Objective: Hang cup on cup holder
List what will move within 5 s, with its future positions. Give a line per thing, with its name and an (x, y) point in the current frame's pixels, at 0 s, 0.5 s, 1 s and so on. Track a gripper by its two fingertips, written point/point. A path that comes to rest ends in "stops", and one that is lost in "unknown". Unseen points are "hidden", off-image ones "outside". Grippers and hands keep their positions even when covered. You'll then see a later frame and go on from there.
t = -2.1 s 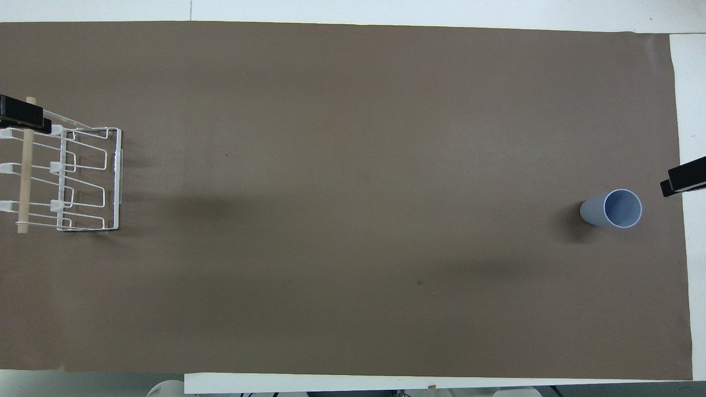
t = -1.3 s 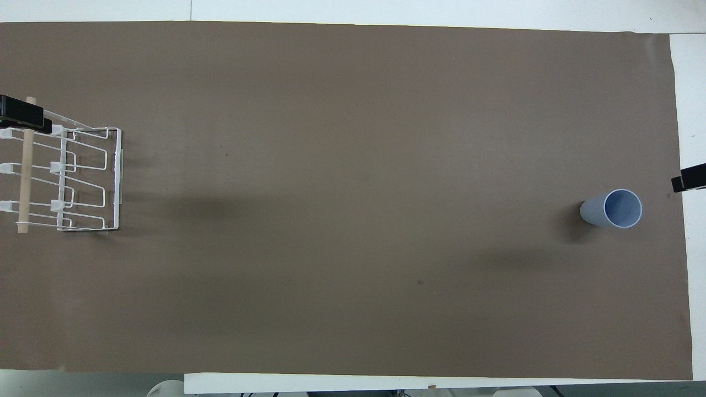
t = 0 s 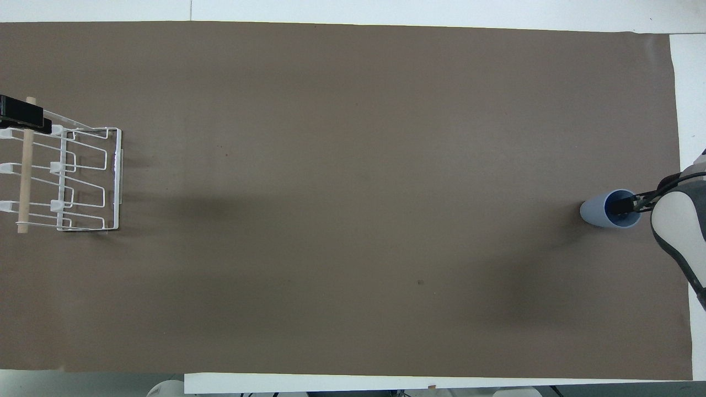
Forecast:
blue plastic cup: (611, 208) (611, 208) (600, 205) (482, 175) (353, 169) (299, 174) (292, 175) (290, 176) (291, 174) (291, 173) (283, 176)
robot's left gripper: (42, 125)/outside (42, 126)/outside (38, 130)/outside (41, 126)/outside (135, 104)/(101, 151) (158, 99)/(154, 160) (216, 139)/(211, 199) (244, 145)/(242, 204) (261, 143)/(263, 200) (271, 156)/(273, 198) (272, 157)/(273, 199)
robot's right gripper: (648, 202)/(612, 208) (630, 207)/(620, 209) (614, 202)/(612, 202) (504, 180)/(504, 180) (367, 179)/(366, 178) (320, 187)/(319, 186) (310, 190)/(309, 189) (311, 189)/(309, 188) (311, 189)/(310, 188) (313, 188)/(311, 186) (329, 196)/(314, 184)

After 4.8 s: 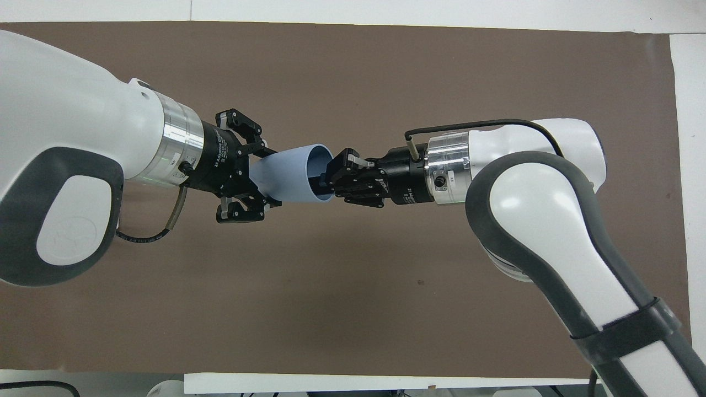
blue plastic cup: (291, 173) (274, 179) (174, 170) hidden (2, 101) (4, 98) (8, 94) (26, 101) (37, 111) (51, 123) (77, 139)
robot's left gripper: (272, 157)/(274, 199) (255, 158)/(255, 199) (159, 146)/(156, 185) (57, 124)/(41, 158) (9, 89)/outside outside outside (15, 81)/(5, 118) (18, 94)/(9, 130) (32, 102)/(25, 136) (41, 86)/(33, 133)
robot's right gripper: (314, 189)/(310, 185) (386, 201)/(360, 184) (519, 199)/(479, 191) (670, 180)/(616, 173) outside/(658, 192) outside/(661, 182) outside/(661, 184) outside/(662, 186) outside/(666, 188) stops

